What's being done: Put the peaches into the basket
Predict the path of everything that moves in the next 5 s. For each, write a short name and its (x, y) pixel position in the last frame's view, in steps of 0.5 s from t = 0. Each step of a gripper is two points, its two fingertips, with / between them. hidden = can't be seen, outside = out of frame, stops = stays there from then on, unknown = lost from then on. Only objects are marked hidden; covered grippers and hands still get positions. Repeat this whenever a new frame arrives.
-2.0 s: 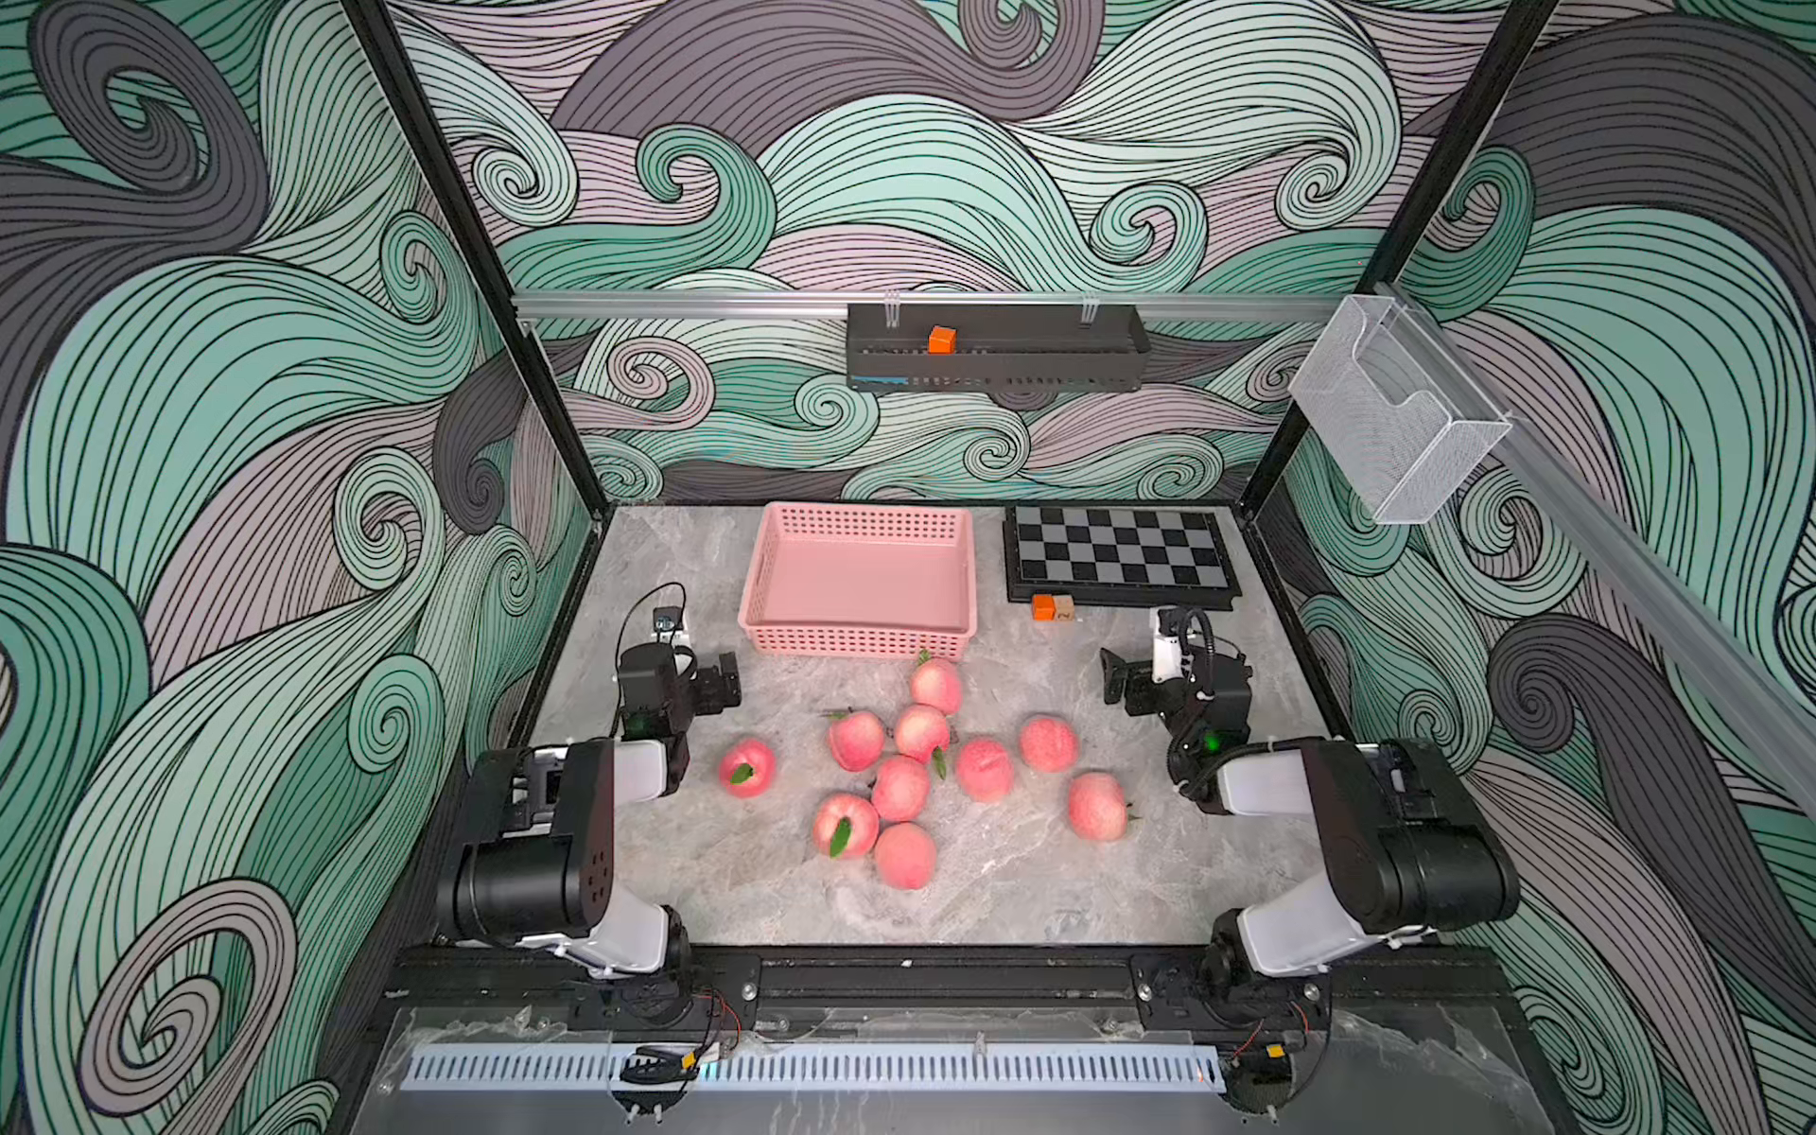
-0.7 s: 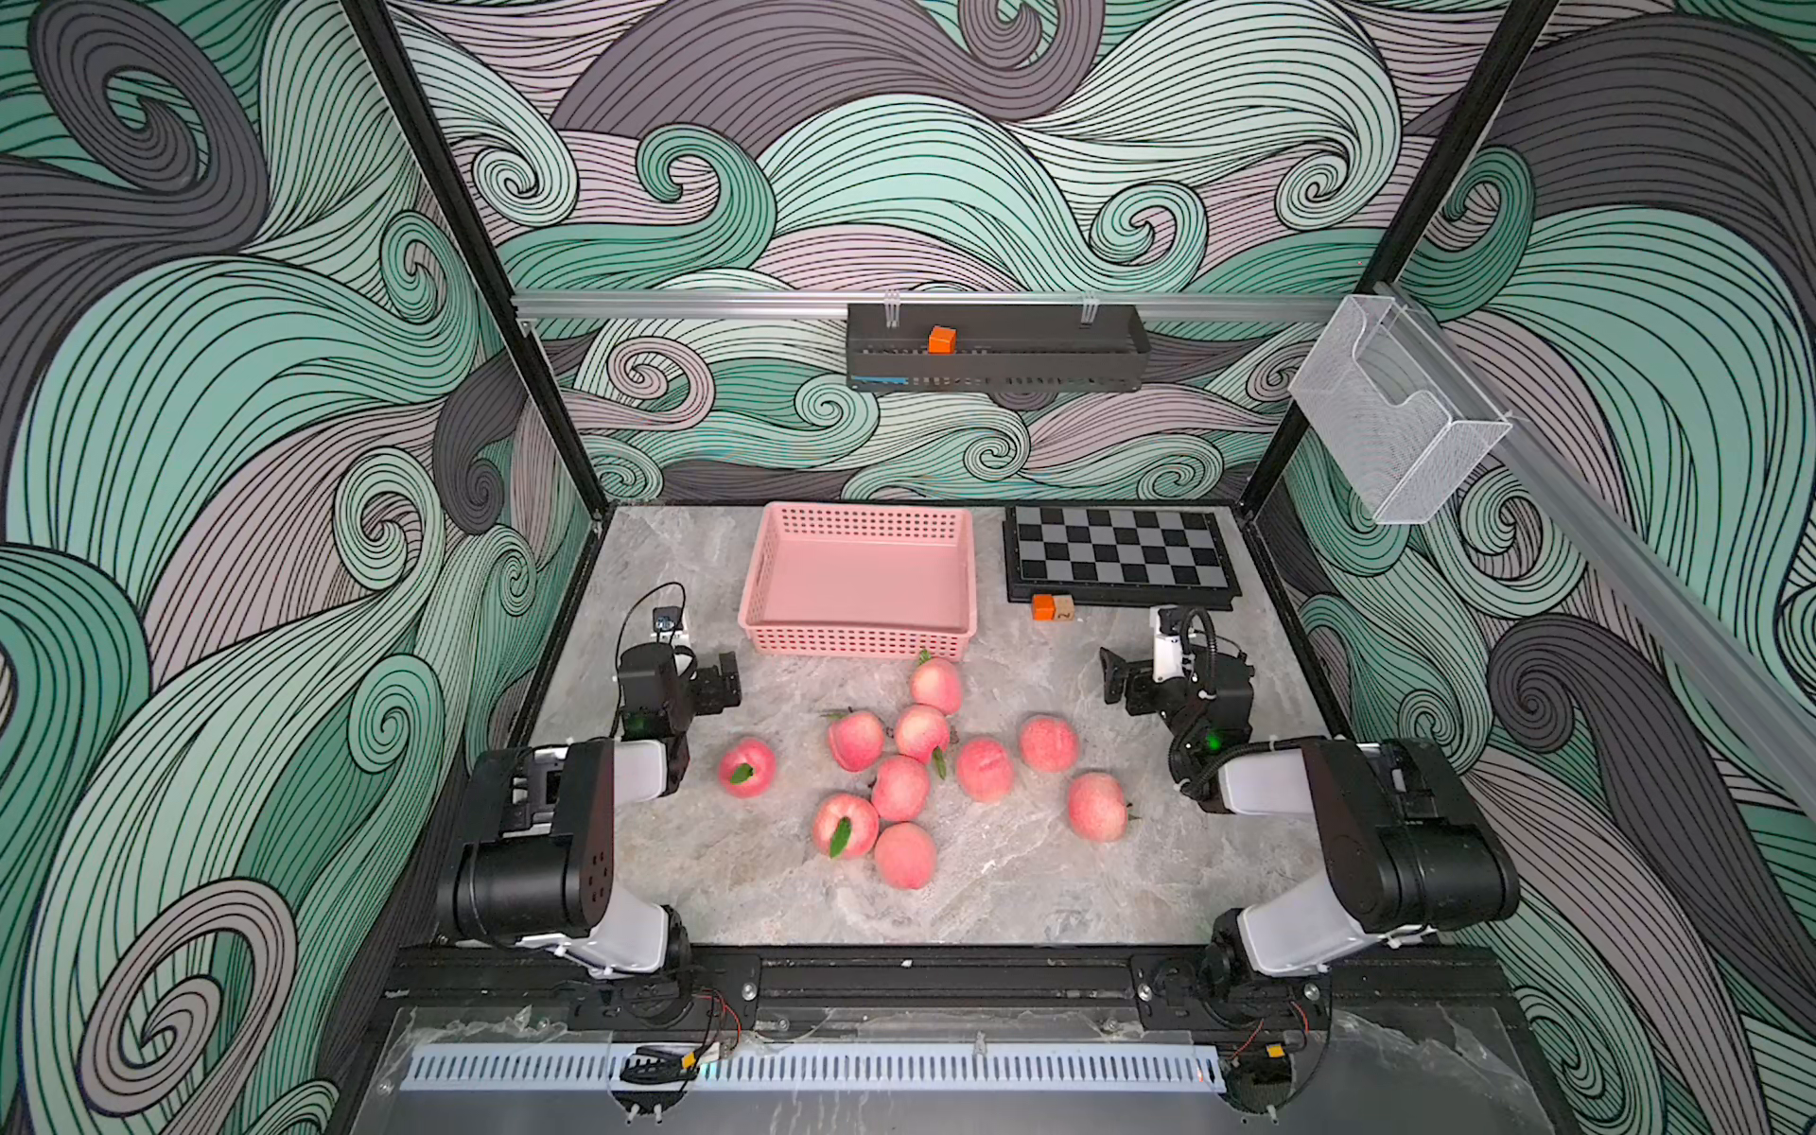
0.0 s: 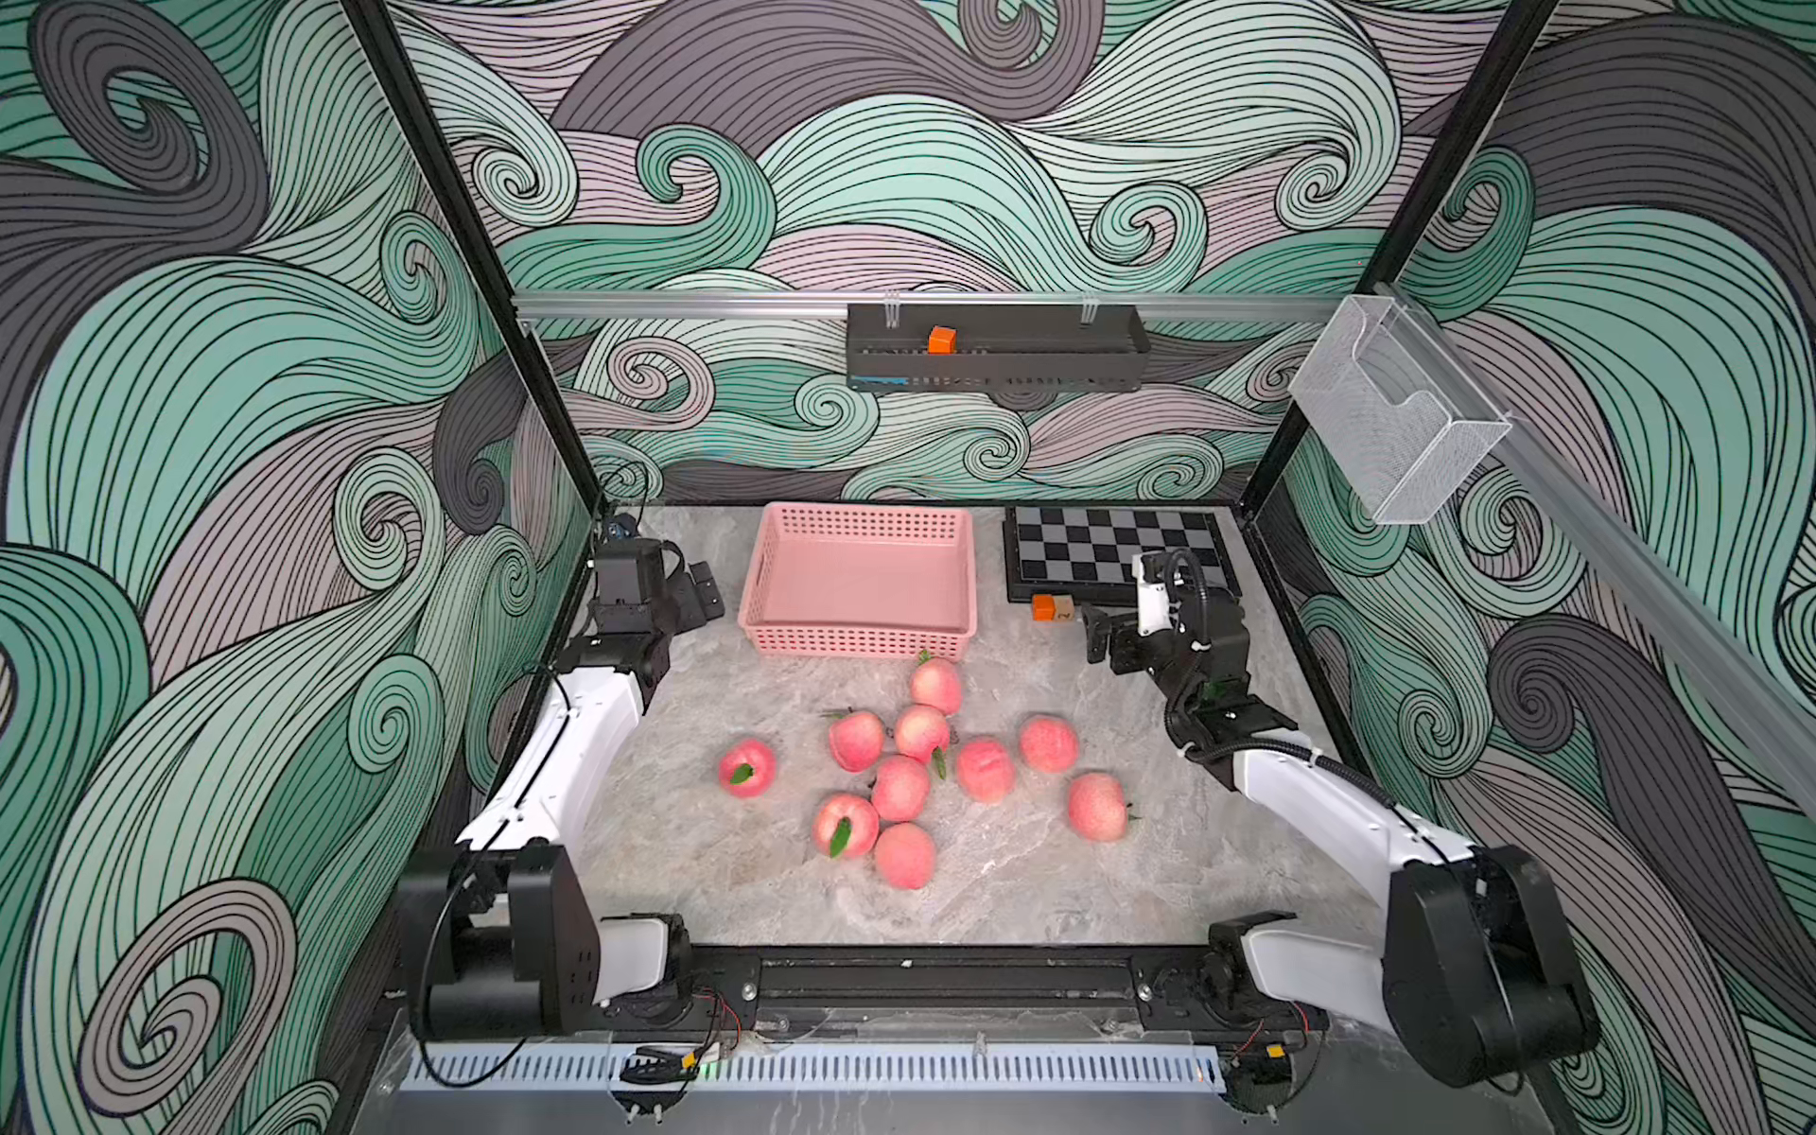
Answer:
small peach with green leaf: (746, 766) (746, 766) (746, 766) (746, 766) (754, 716) (772, 613) (786, 599) stops
left gripper: (721, 616)/(707, 565) (726, 710)/(749, 671) (726, 769)/(780, 741) (724, 775)/(776, 749) (733, 727)/(782, 702) (755, 623)/(801, 599) (769, 604)/(819, 587) (775, 603)/(826, 591) (775, 604)/(828, 595) (790, 640)/(832, 621) (816, 699)/(838, 662)
right gripper: (1090, 661)/(1087, 610) (1051, 730)/(1023, 681) (1027, 786)/(982, 738) (1029, 788)/(984, 738) (1034, 783)/(987, 733) (1043, 770)/(995, 722) (1050, 763)/(1002, 715) (1053, 760)/(1004, 712) (1060, 759)/(1012, 708) (1066, 767)/(1019, 716) (1070, 782)/(1023, 733)

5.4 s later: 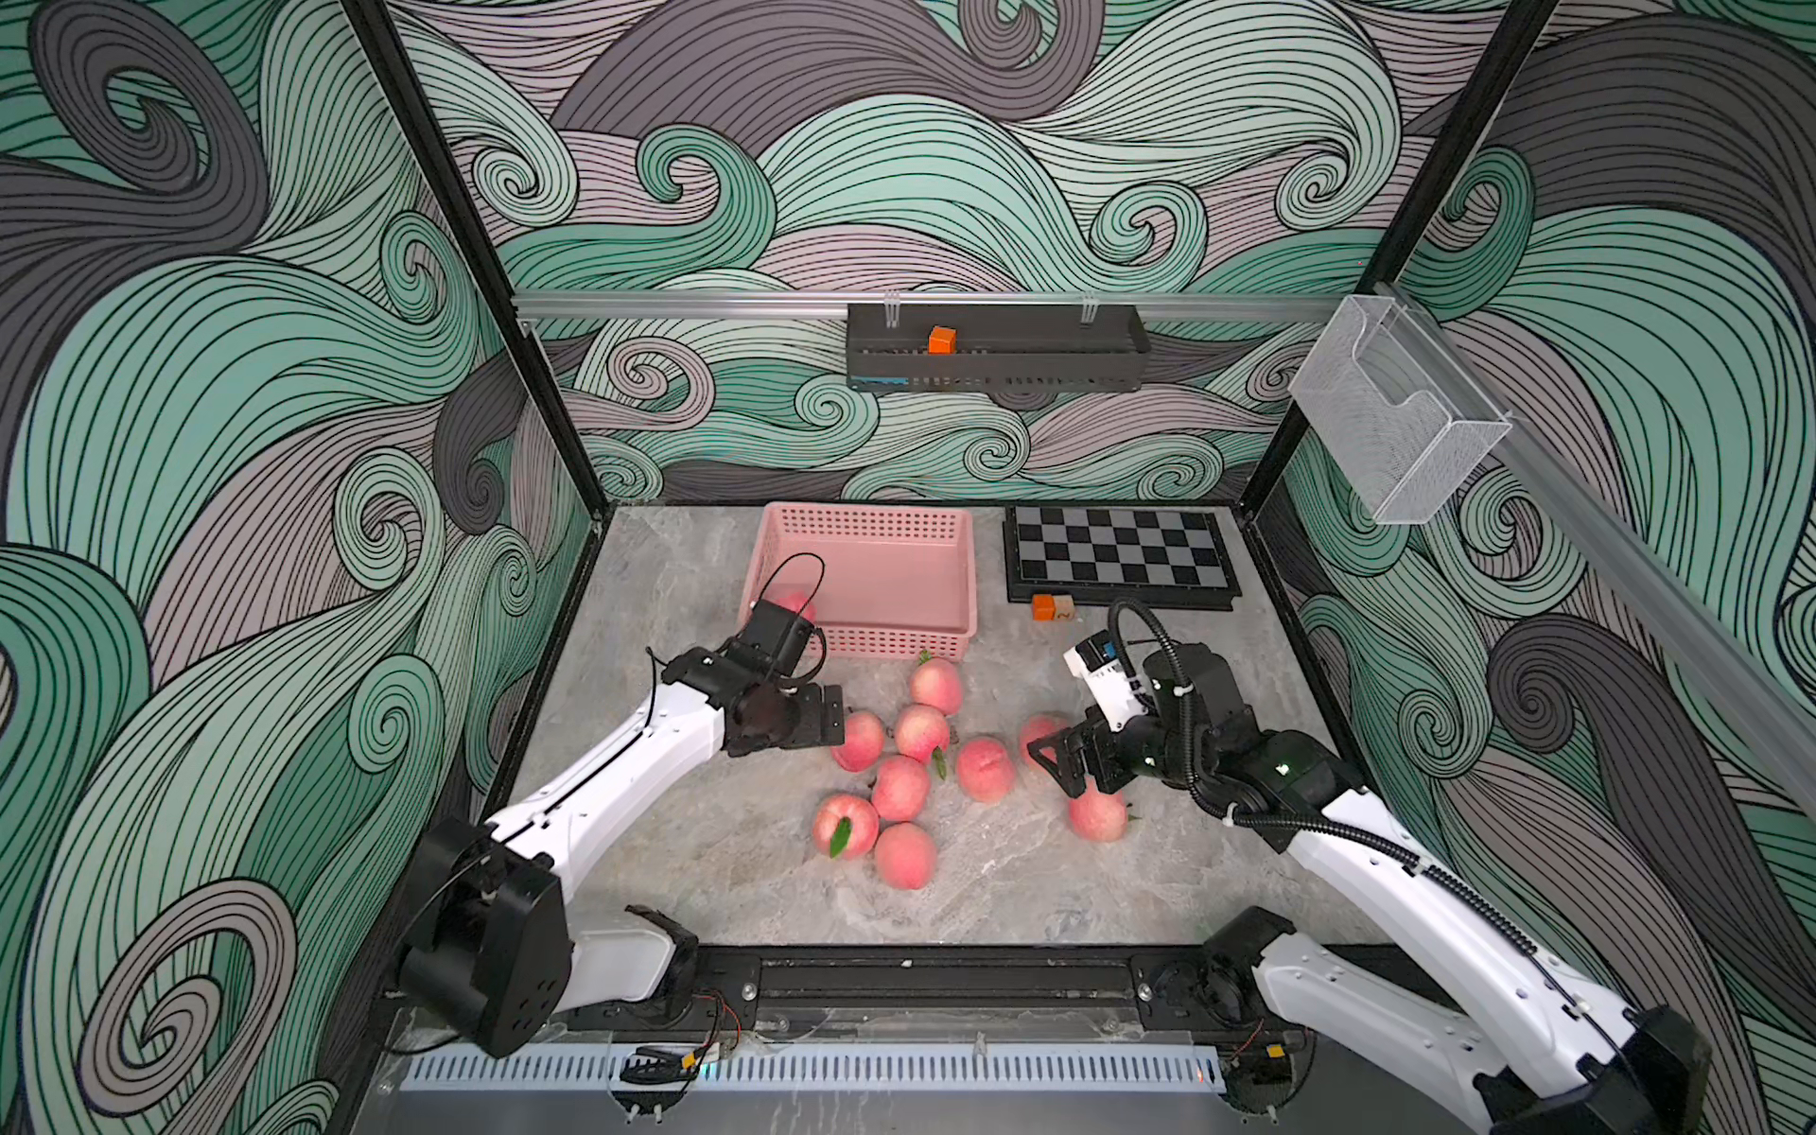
large peach with green leaf: (843, 826) (843, 826) (843, 826) (843, 826) (843, 826) (840, 829) (828, 823) (837, 695) (848, 556) (846, 535) (817, 545)
left gripper: (837, 746)/(843, 695) (842, 786)/(855, 735) (847, 827)/(866, 776) (846, 843)/(871, 794) (843, 846)/(868, 797) (837, 848)/(866, 803) (823, 843)/(854, 803) (834, 715)/(868, 678) (831, 573)/(880, 562) (829, 549)/(880, 541) (800, 556)/(854, 553)
right gripper: (1073, 794)/(1027, 746) (1064, 817)/(1015, 769) (1056, 839)/(1004, 791) (1053, 848)/(999, 800) (1053, 848)/(999, 800) (1053, 848)/(999, 800) (1053, 848)/(999, 800) (1041, 809)/(990, 760) (1036, 772)/(987, 726) stops

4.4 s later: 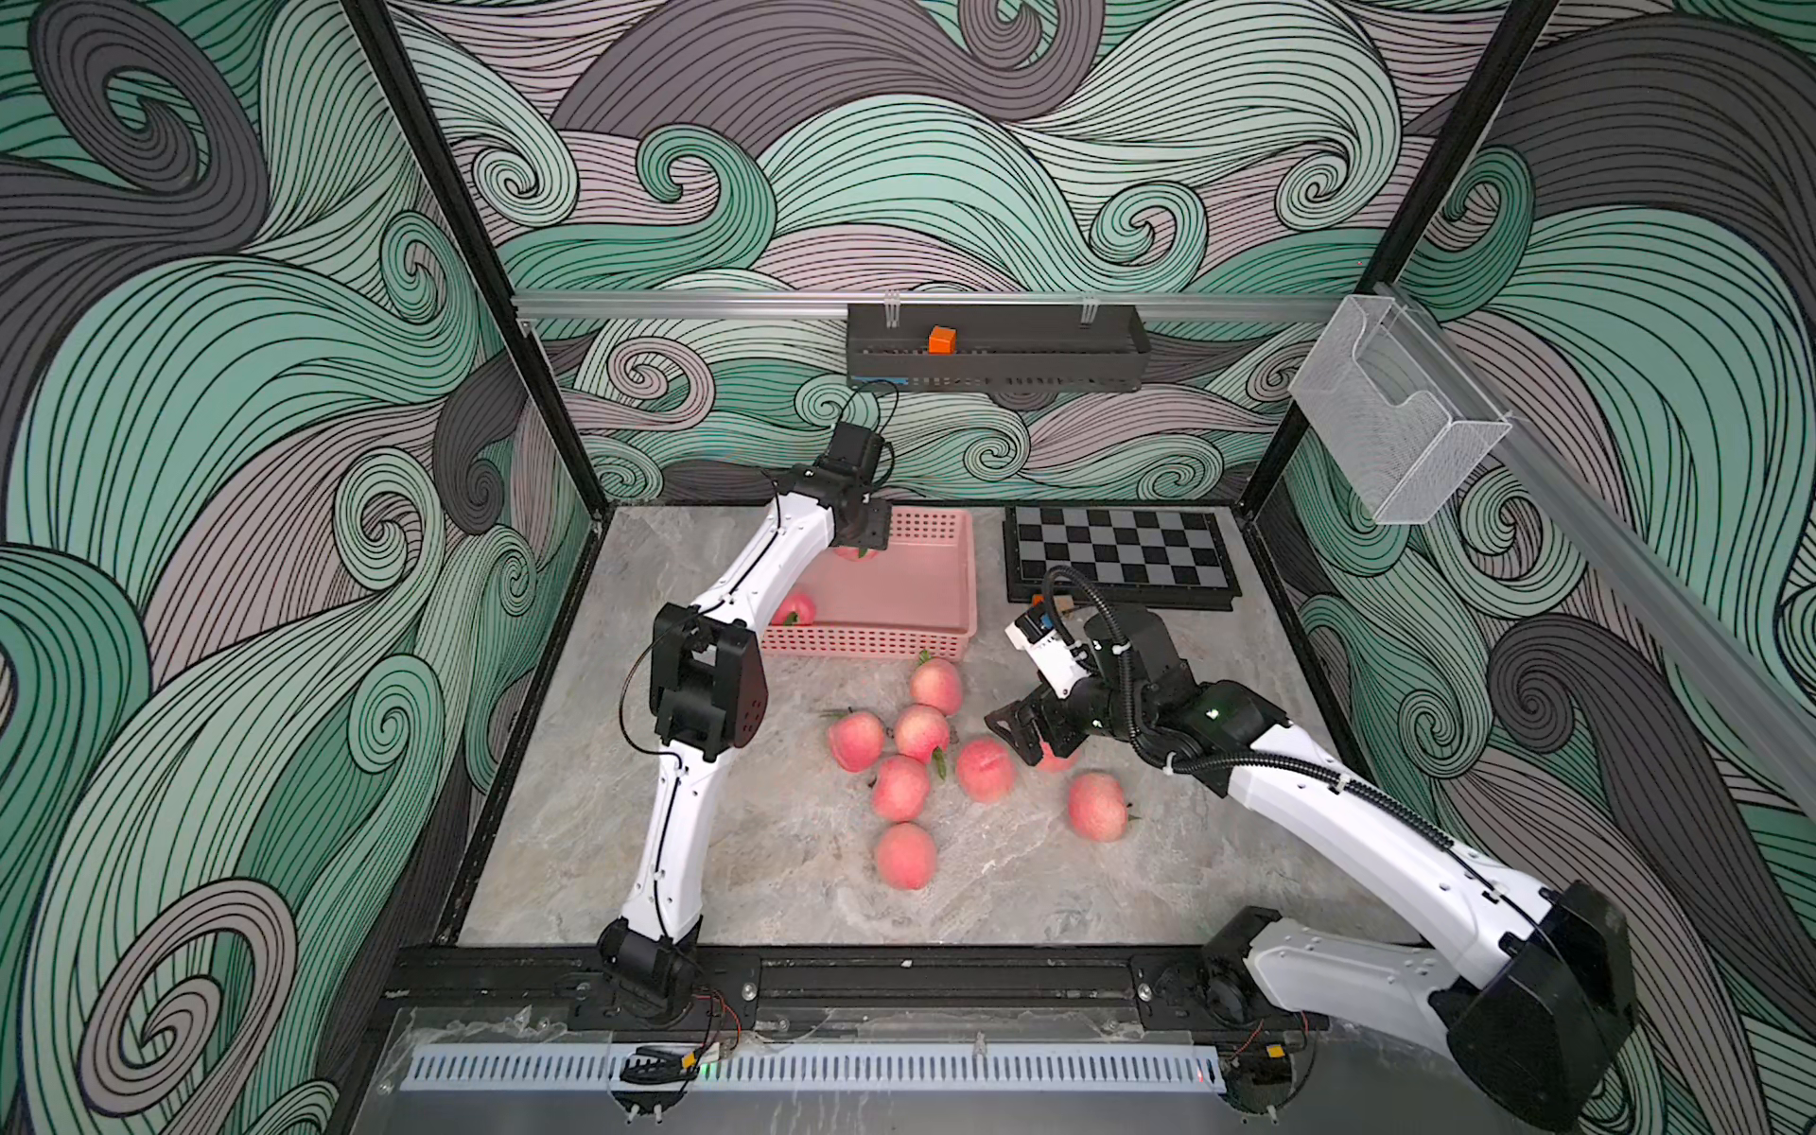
large peach with green leaf: (851, 533) (823, 543) (806, 558) (799, 569) (797, 570) (797, 570) hidden (797, 570) stops
left gripper: (834, 548)/(885, 539) (806, 555)/(859, 551) (791, 563)/(845, 562) (782, 567)/(836, 569) (783, 558)/(837, 559) (787, 542)/(840, 541) (846, 623)/(869, 586) (867, 703)/(879, 653) (881, 728)/(892, 680) (895, 738)/(906, 692) (899, 738)/(911, 692)
right gripper: (1030, 763)/(985, 718) (1032, 761)/(987, 713) (1028, 756)/(983, 712) (1027, 753)/(982, 710) (1037, 746)/(992, 701) (1051, 745)/(1006, 695) (1067, 774)/(1022, 725) (1077, 803)/(1040, 755) (1074, 817)/(1050, 768) (1069, 827)/(1056, 775) (1067, 832)/(1056, 778)

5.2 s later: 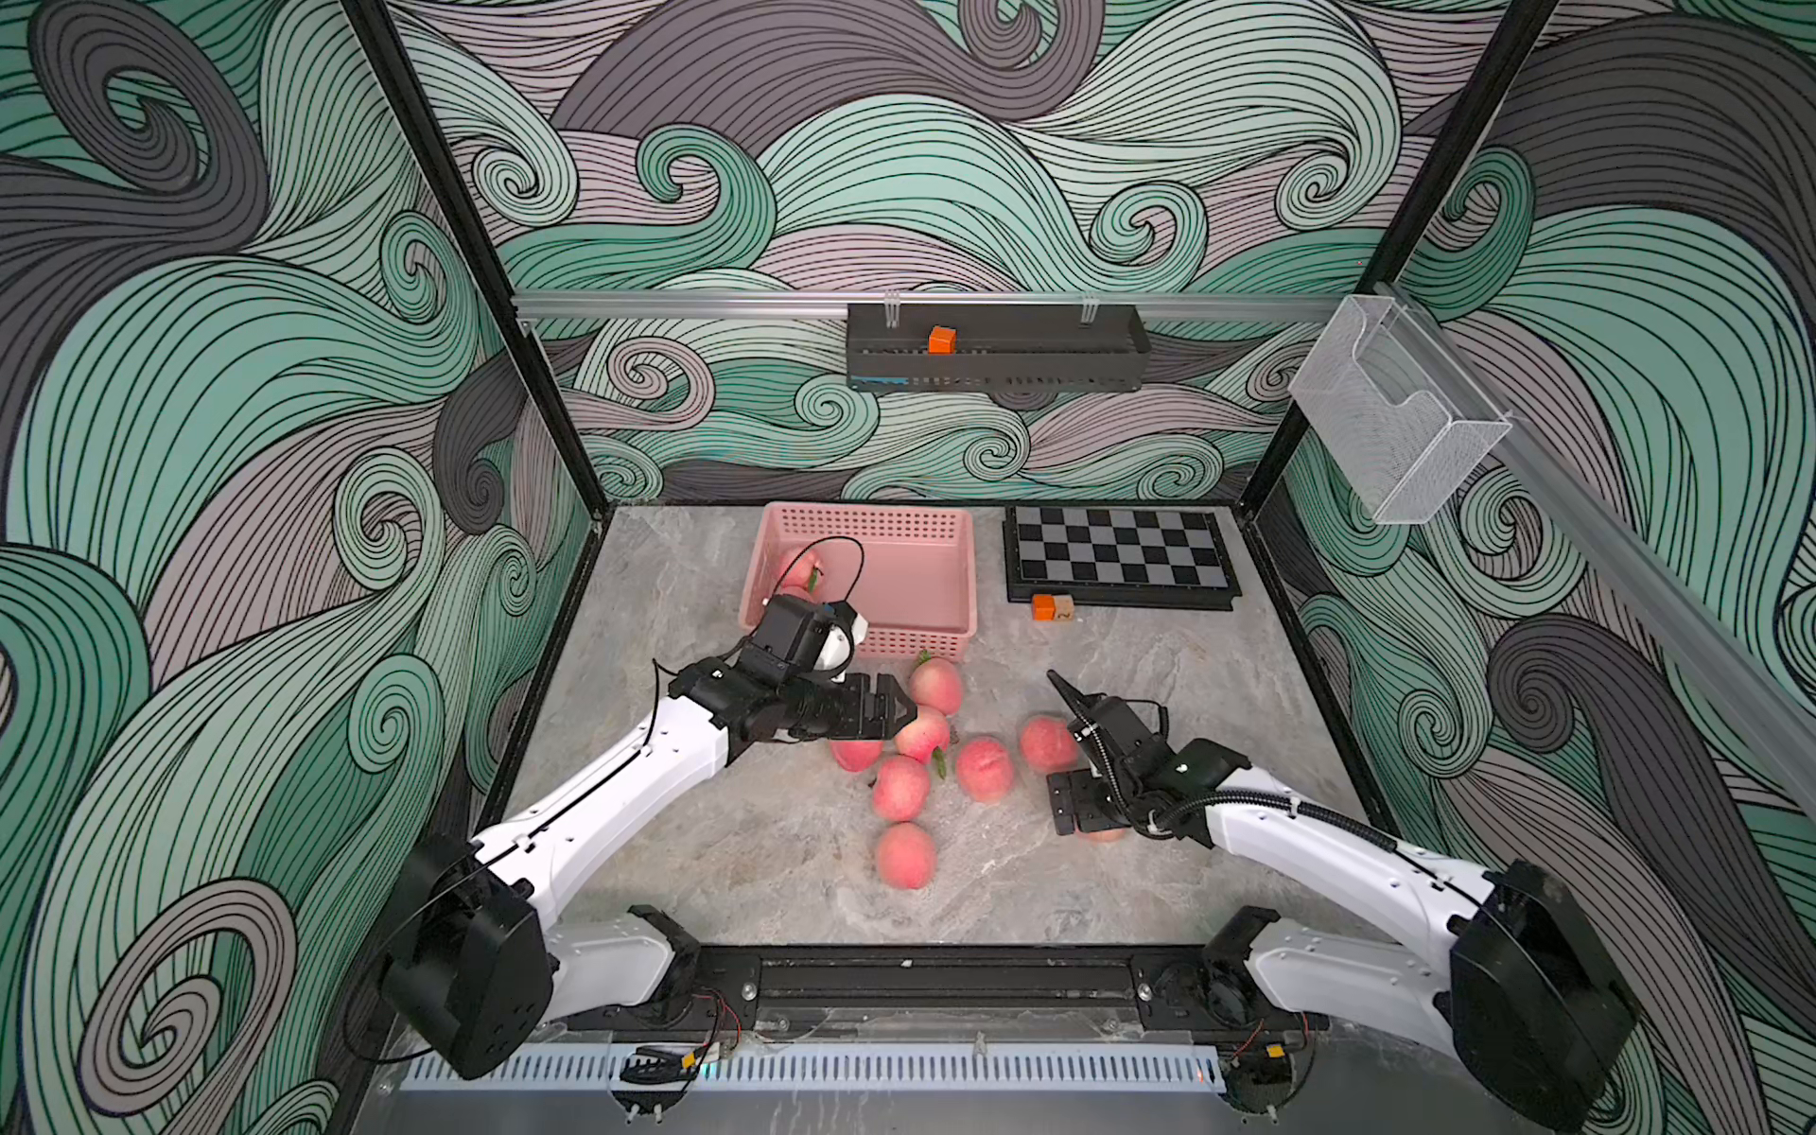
large pink peach: (1098, 806) (1098, 806) (1098, 806) (1043, 736) (987, 667) (929, 604) (921, 588) stops
left gripper: (899, 738)/(911, 692) (899, 738)/(911, 692) (891, 729)/(899, 687) (882, 711)/(890, 670) (873, 693)/(881, 653) (862, 672)/(868, 632) (860, 670)/(866, 630) (860, 670)/(866, 630) (860, 670)/(866, 630) (856, 678)/(863, 638) (847, 699)/(856, 660)
right gripper: (1067, 834)/(1056, 780) (1070, 834)/(1058, 780) (1073, 831)/(1064, 783) (1026, 762)/(1010, 717) (980, 692)/(956, 652) (926, 630)/(898, 593) (918, 613)/(892, 579) (912, 617)/(888, 582) stops

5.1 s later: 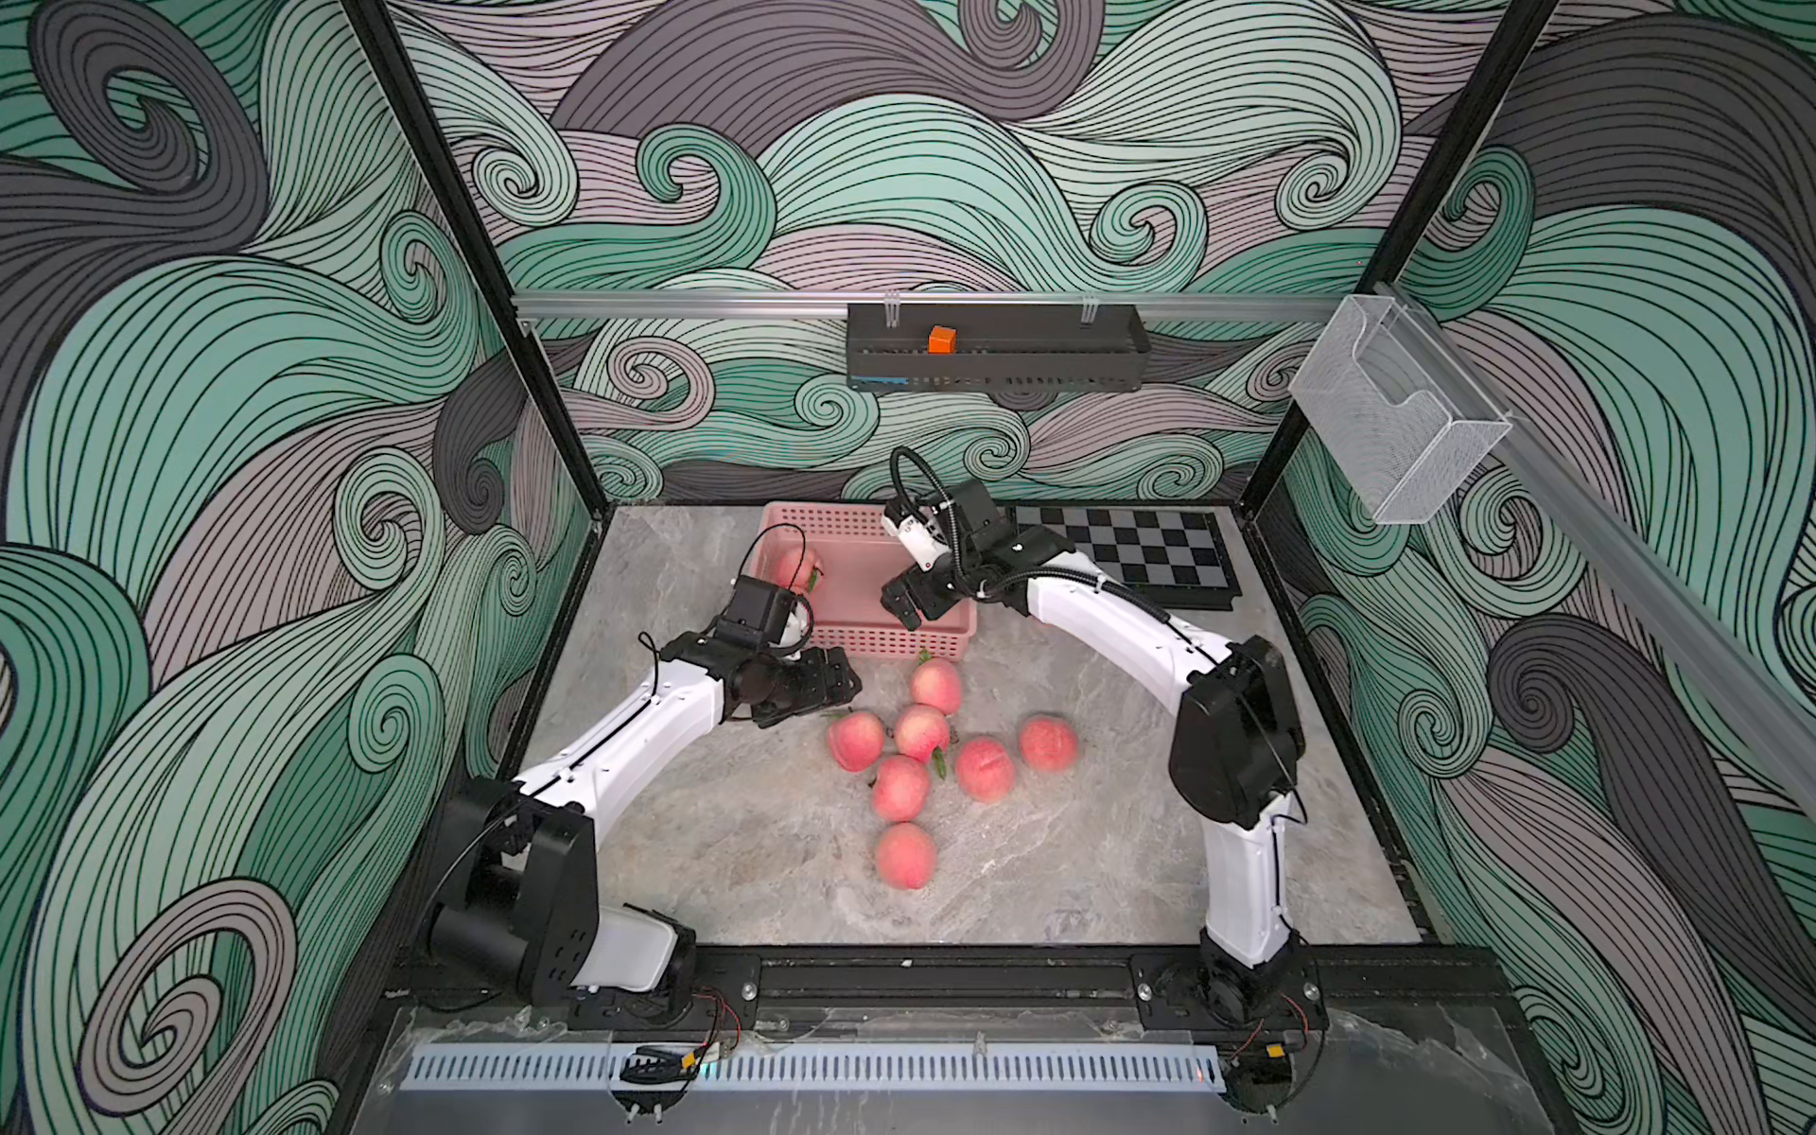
pink peach: (854, 741) (854, 741) (846, 741) (851, 688) (857, 635) (863, 582) (854, 586) (845, 590) stops
left gripper: (846, 704)/(854, 664) (843, 732)/(868, 701) (831, 752)/(877, 724) (840, 701)/(883, 672) (848, 650)/(890, 621) (857, 599)/(897, 570) (845, 600)/(888, 578) (833, 601)/(879, 586) (826, 603)/(874, 592) stops
right gripper: (911, 630)/(882, 590) (968, 741)/(934, 704) (1004, 794)/(968, 752) (1010, 786)/(970, 742) (1016, 777)/(973, 733) (1021, 769)/(976, 724) (1027, 767)/(982, 720) (1032, 765)/(987, 717) (1037, 763)/(991, 714) stops

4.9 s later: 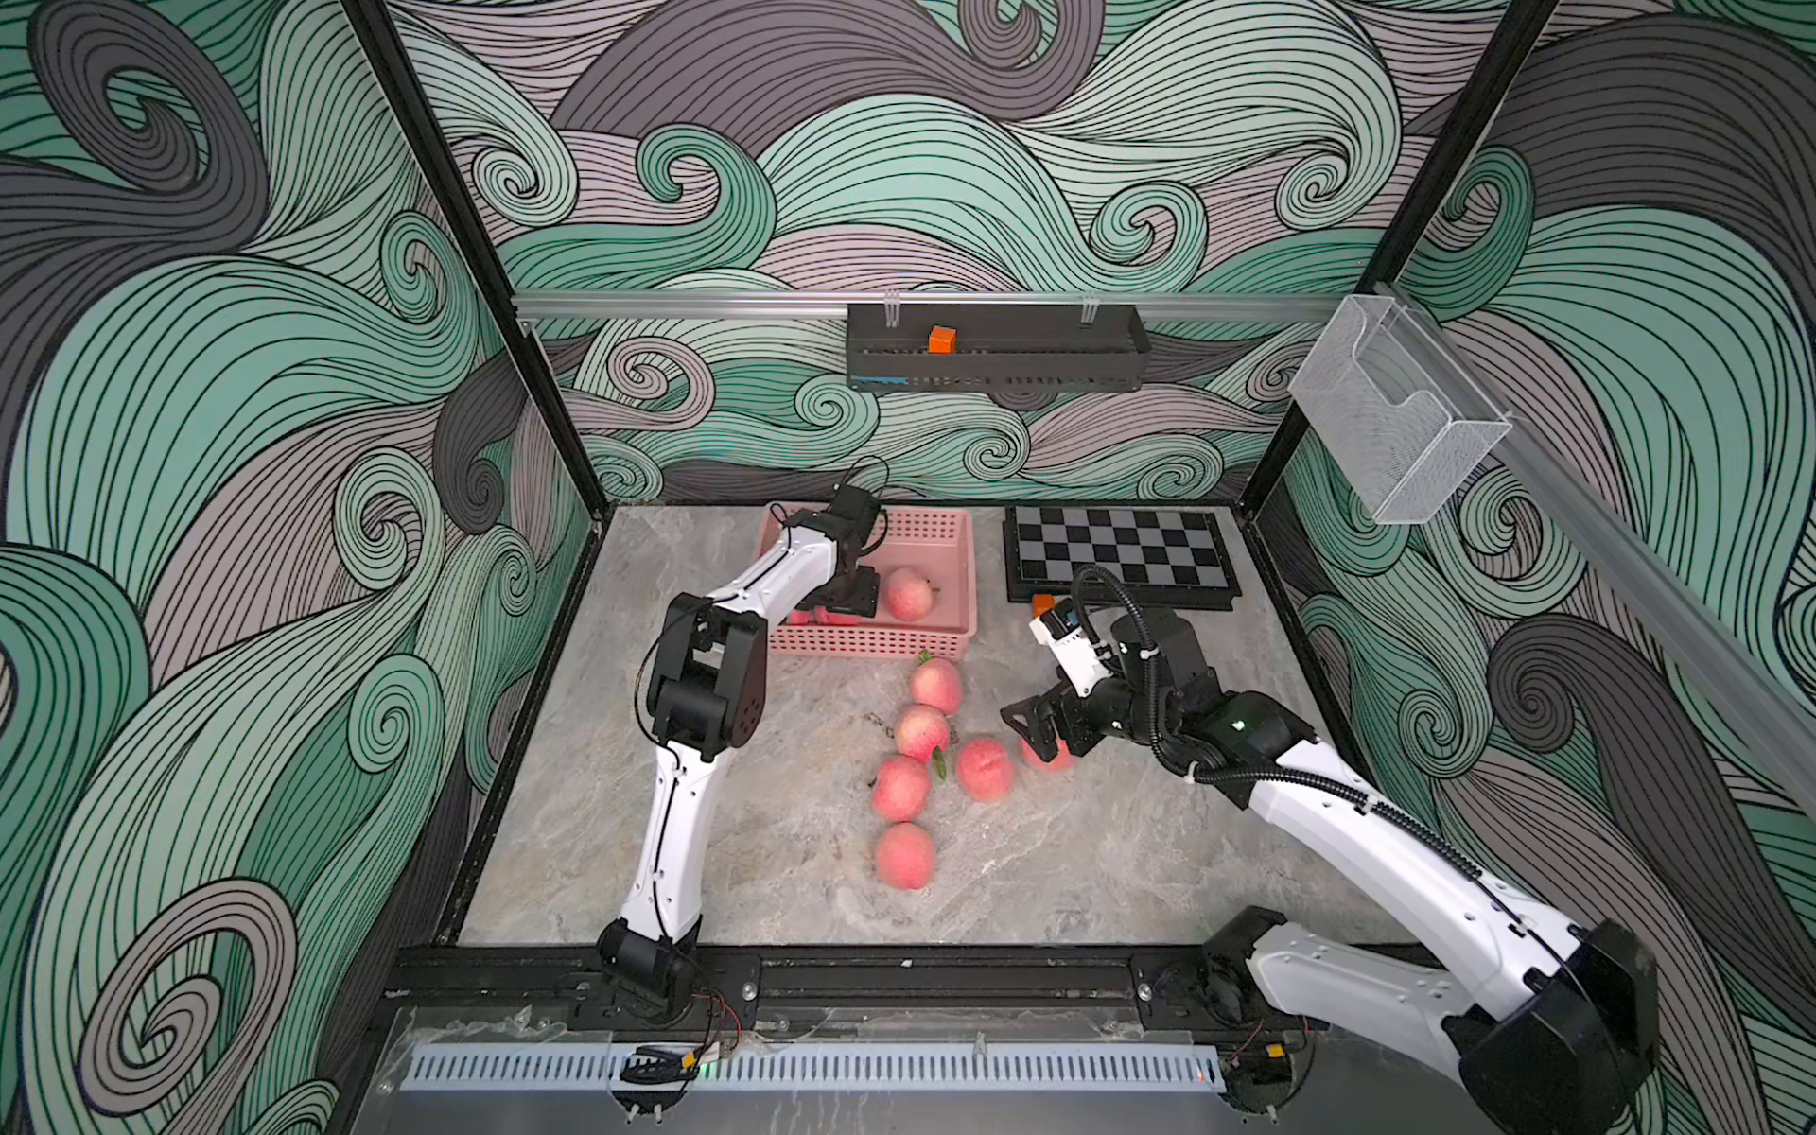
pink peach: (1047, 743) (1047, 743) (1047, 743) (1047, 743) (1047, 743) (1047, 743) (1047, 743) (1047, 741) (1040, 711) (991, 638) (950, 599)
left gripper: (820, 607)/(874, 604) (827, 606)/(879, 600) (843, 604)/(891, 590) (875, 666)/(899, 623) (903, 726)/(919, 675) (904, 733)/(919, 682) (905, 741)/(919, 690) (905, 743)/(919, 692) (901, 734)/(915, 686) (890, 718)/(905, 672) (874, 698)/(888, 658)
right gripper: (1047, 760)/(999, 709) (1055, 763)/(1007, 712) (1067, 769)/(1019, 718) (1069, 772)/(1029, 726) (1060, 771)/(1031, 728) (1051, 769)/(1027, 726) (1042, 767)/(1023, 724) (1039, 764)/(1021, 724) (1032, 736)/(1012, 696) (985, 666)/(960, 624) (948, 627)/(922, 587)

